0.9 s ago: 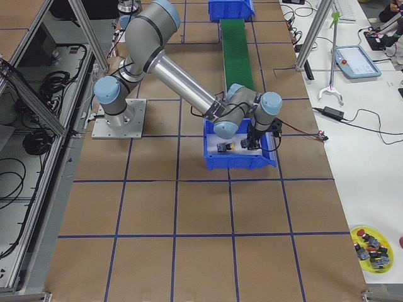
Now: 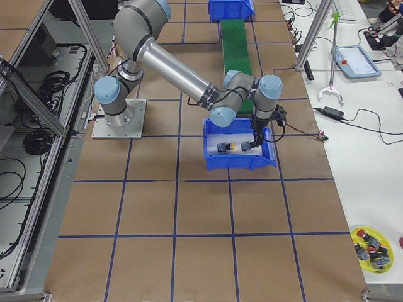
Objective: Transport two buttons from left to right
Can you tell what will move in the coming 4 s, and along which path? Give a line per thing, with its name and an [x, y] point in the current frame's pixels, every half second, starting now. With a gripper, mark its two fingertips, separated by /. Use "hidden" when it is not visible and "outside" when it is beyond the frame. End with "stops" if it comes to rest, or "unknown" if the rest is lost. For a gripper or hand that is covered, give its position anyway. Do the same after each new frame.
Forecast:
robot's right gripper: [253, 129]/[255, 145] [260, 93]/[264, 108] [246, 48]/[248, 62] [219, 35]/[220, 48] [213, 34]/[213, 47] stops

